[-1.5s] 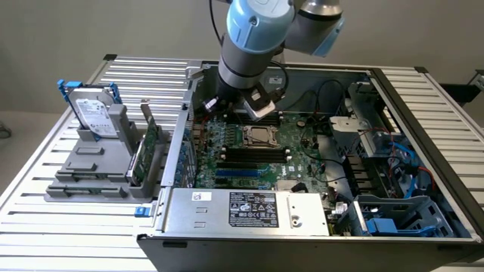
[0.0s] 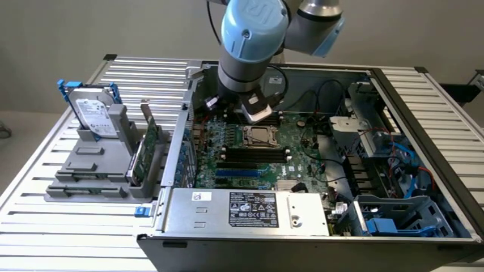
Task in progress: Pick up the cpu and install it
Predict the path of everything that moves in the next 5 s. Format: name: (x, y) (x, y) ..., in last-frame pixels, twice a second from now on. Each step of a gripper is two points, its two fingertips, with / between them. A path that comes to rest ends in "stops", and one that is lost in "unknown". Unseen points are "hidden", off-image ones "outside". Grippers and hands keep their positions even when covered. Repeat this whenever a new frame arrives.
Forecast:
gripper: (229, 108)/(229, 108) (230, 106)/(231, 106) (232, 105)/(233, 105) (235, 105)/(235, 105) (237, 105)/(237, 104) (239, 104)/(239, 104) (242, 104)/(242, 104) (245, 105)/(245, 105) (246, 107)/(246, 107) (246, 111)/(247, 111) (247, 114)/(247, 113)

